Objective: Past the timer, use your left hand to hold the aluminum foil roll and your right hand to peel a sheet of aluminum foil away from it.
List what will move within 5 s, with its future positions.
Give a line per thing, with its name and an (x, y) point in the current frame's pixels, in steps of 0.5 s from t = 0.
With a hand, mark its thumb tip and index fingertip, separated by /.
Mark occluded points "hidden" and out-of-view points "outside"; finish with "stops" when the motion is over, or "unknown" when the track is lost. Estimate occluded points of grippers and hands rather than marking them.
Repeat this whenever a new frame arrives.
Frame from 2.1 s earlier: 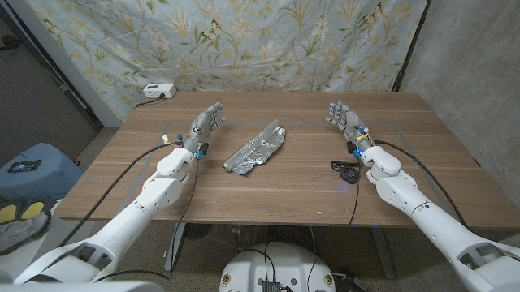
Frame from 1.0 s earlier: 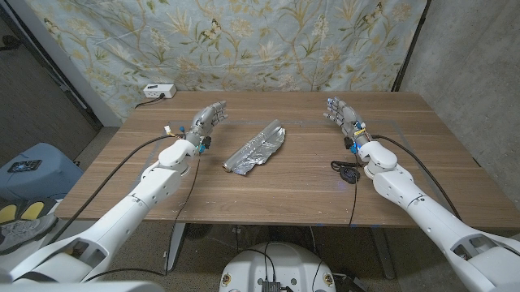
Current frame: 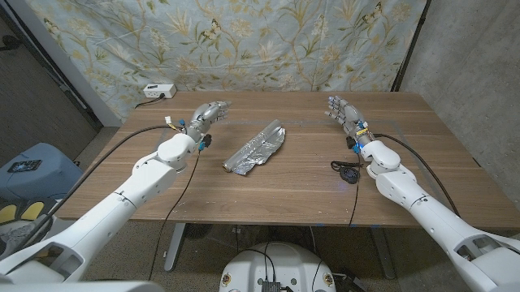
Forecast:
left robot hand: (230, 102)/(228, 108) (235, 104)/(231, 107) (240, 106)/(234, 107) (243, 108)/(236, 108) (246, 110)/(238, 108) (250, 111)/(240, 109) (255, 112)/(243, 109) (260, 115)/(247, 112) (262, 120)/(249, 117) (263, 123)/(249, 122) (262, 125)/(249, 127)
right robot hand: (336, 97)/(329, 98) (338, 95)/(330, 96) (340, 93)/(332, 95) (343, 92)/(334, 94) (345, 91)/(336, 93) (347, 91)/(338, 92) (350, 90)/(341, 91) (352, 90)/(344, 91) (355, 88)/(347, 89) (359, 87)/(351, 87) (361, 85)/(353, 87)

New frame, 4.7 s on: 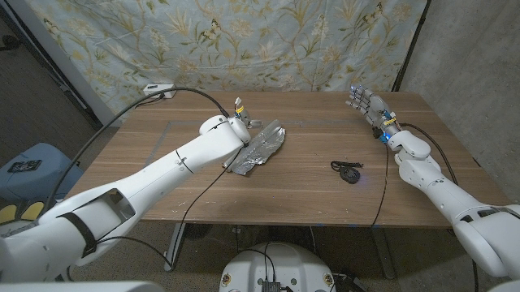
left robot hand: (262, 123)/(249, 124) (262, 127)/(249, 128) (262, 130)/(250, 131) (263, 132)/(251, 134) (264, 135)/(253, 136) (265, 138)/(256, 137) (265, 139)/(257, 138) (267, 138)/(259, 137) (268, 138)/(260, 137) (271, 138)/(263, 137) (273, 138)/(265, 136)
right robot hand: (360, 86)/(352, 87) (362, 85)/(354, 87) (365, 85)/(357, 86) (367, 86)/(360, 86) (370, 87)/(362, 87) (373, 88)/(365, 89) (374, 89)/(366, 90) (376, 91)/(368, 92) (378, 93)/(369, 94) (380, 95)/(370, 96) (381, 97)/(371, 98)

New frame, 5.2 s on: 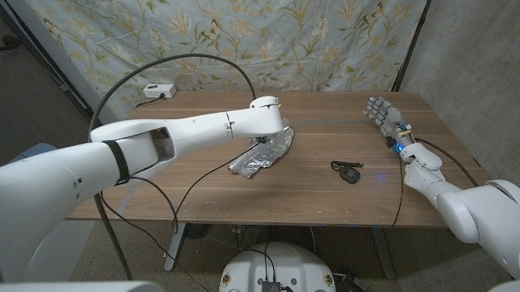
aluminum foil roll: (262, 148) (262, 145) (265, 145) (268, 143) (270, 141) (272, 139) (273, 136) (273, 132) (275, 129) (277, 127) (278, 125)
left robot hand: (272, 135)/(264, 135) (272, 133)/(265, 132) (274, 133)/(267, 132) (276, 132)/(269, 131) (278, 130)/(272, 130) (278, 129)/(273, 129) (278, 126)/(274, 128) (277, 123)/(274, 125) (275, 119)/(274, 123) stops
right robot hand: (380, 97)/(371, 98) (380, 98)/(371, 99) (381, 98)/(372, 99) (382, 97)/(373, 98) (381, 96)/(372, 96) (379, 94)/(370, 95) (374, 91)/(366, 92) (370, 89)/(362, 91) (366, 88)/(358, 89) (364, 90)/(356, 91) (361, 92)/(353, 94)

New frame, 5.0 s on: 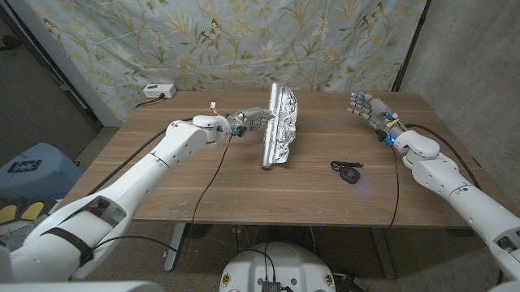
right robot hand: (361, 92)/(353, 94) (357, 94)/(349, 96) (355, 95)/(346, 97) (353, 96)/(344, 98) (347, 96)/(339, 99) (342, 97)/(334, 100) (337, 96)/(331, 101) (332, 96)/(327, 101) (327, 95)/(325, 101) (324, 93)/(322, 100) (320, 92)/(320, 99)

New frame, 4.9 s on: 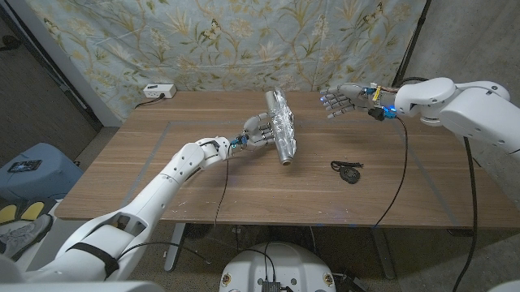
left robot hand: (273, 115)/(279, 121) (273, 116)/(279, 121) (274, 114)/(279, 119) (275, 112)/(280, 118) (276, 112)/(281, 118) (276, 113)/(283, 119) (276, 113)/(284, 119) (277, 114)/(287, 121) (277, 116)/(290, 123) stops
right robot hand: (321, 92)/(320, 99) (318, 92)/(318, 99) (316, 92)/(318, 100) (316, 92)/(318, 100) (316, 93)/(318, 101) (315, 94)/(317, 102) (315, 95)/(316, 103) (313, 96)/(316, 104) (311, 96)/(314, 104) (309, 95)/(312, 104) (306, 95)/(310, 103)

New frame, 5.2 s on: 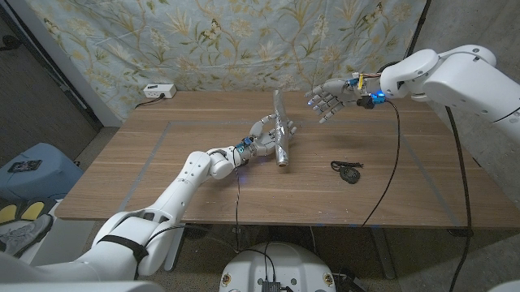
aluminum foil roll: (281, 130) (279, 129) (278, 128) (276, 127) (274, 127) (273, 127) stops
left robot hand: (275, 116)/(292, 122) (273, 116)/(291, 121) (271, 117)/(290, 119) (269, 117)/(288, 118) (267, 117)/(286, 118) (266, 117)/(283, 118) (265, 117)/(281, 118) (264, 117)/(279, 118) (263, 117)/(278, 118) stops
right robot hand: (305, 95)/(309, 103) (300, 93)/(305, 102) (295, 91)/(301, 101) (289, 89)/(297, 100) (286, 90)/(295, 99) (283, 91)/(293, 99) (280, 92)/(290, 99) (277, 93)/(288, 99) (273, 94)/(286, 98) stops

